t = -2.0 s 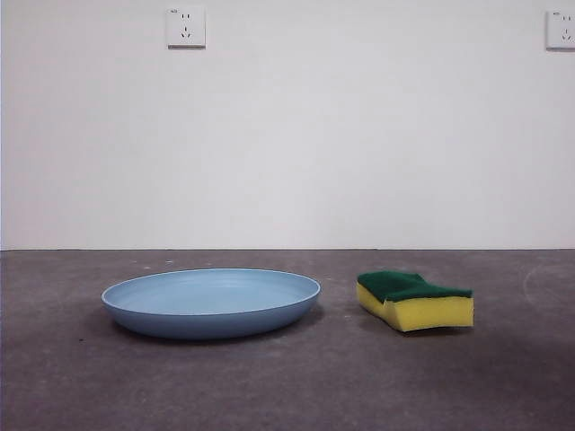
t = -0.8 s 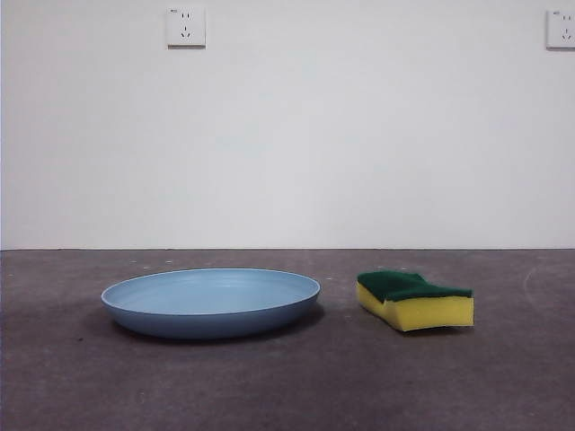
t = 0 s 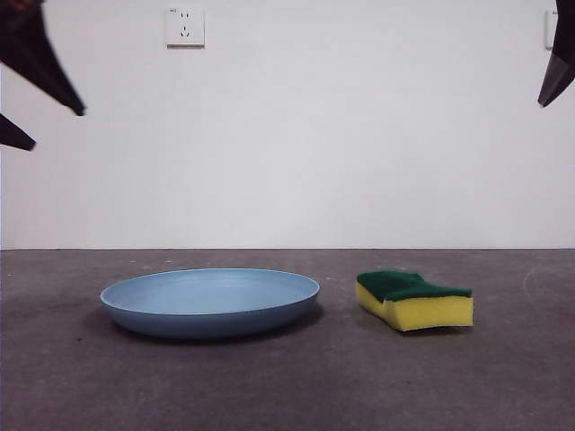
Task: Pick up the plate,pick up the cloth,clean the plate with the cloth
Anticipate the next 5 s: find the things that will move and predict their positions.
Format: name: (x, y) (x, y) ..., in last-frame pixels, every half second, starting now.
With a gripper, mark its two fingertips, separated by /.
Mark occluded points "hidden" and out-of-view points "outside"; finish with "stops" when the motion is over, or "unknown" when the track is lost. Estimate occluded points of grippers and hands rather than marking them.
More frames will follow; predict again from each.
blue plate: (210, 303) (210, 303) (210, 302) (207, 276) (181, 133) (157, 120) (161, 219) (287, 213) (300, 211) (320, 195) (330, 189)
yellow and green sponge: (414, 301) (414, 301) (414, 301) (414, 301) (414, 301) (407, 294) (366, 197) (280, 180) (284, 224) (293, 207) (327, 184)
left gripper: (83, 113)/(33, 147) (134, 229)/(82, 259) (154, 285)/(105, 305) (130, 265)/(117, 266) (104, 125)/(89, 122) (80, 107)/(66, 105) (87, 189)/(73, 187) (198, 190)/(186, 187) (210, 182)/(198, 179) (225, 172)/(214, 170) (229, 169)/(218, 171)
right gripper: (541, 105)/(573, 144) (541, 105)/(573, 144) (535, 103)/(573, 141) (485, 105)/(546, 138) (396, 224)/(444, 227) (387, 295)/(424, 287) (362, 189)/(379, 187) (277, 168)/(293, 173) (283, 208)/(299, 210) (291, 192)/(307, 194) (320, 177)/(334, 178)

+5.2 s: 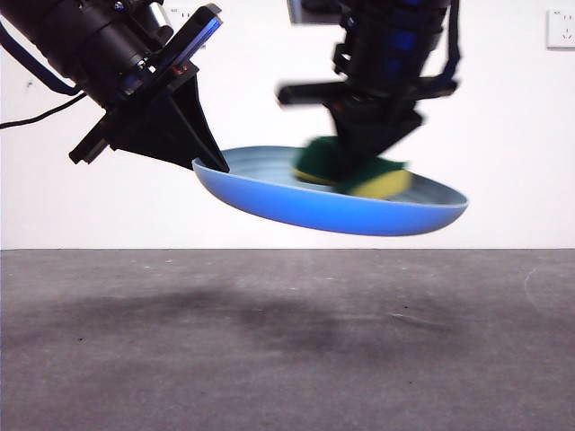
blue plate: (331, 190) (222, 238) (196, 298) stops
yellow and green sponge: (352, 171) (328, 29) hidden (420, 30) (383, 240) (405, 288) (424, 296) stops
left gripper: (226, 171)/(215, 176) (147, 201)/(138, 199) (118, 296)/(108, 293) (170, 240)/(119, 244) (211, 93)/(162, 118) (206, 13)/(157, 48) (192, 27)/(142, 52) outside outside (76, 1)/(53, 17) (52, 52)/(47, 61)
right gripper: (342, 171)/(354, 171) (324, 17)/(339, 20) outside (414, 18)/(429, 20) (379, 229)/(394, 230) (377, 266)/(435, 270) (384, 218)/(448, 225) (395, 0)/(452, 12) outside (545, 7)/(551, 16) (545, 7)/(551, 16)

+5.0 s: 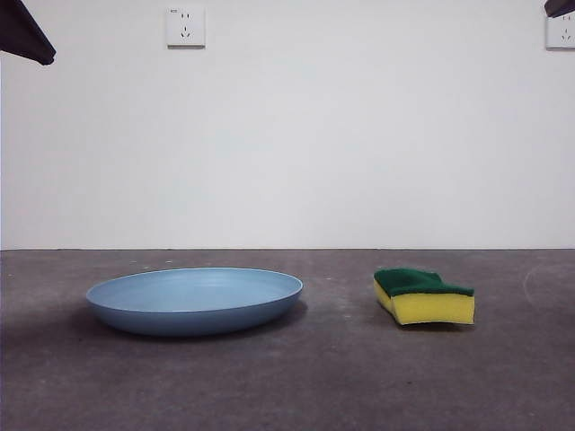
left gripper: (54, 54)/(49, 63) (14, 20)/(10, 29) outside outside outside outside outside outside outside outside outside
right gripper: (545, 7)/(551, 16) (546, 6)/(551, 15) (546, 7)/(551, 16) (546, 7)/(551, 16) (546, 7)/(551, 16) (552, 4)/(557, 10) (561, 0)/(565, 2) outside outside outside outside

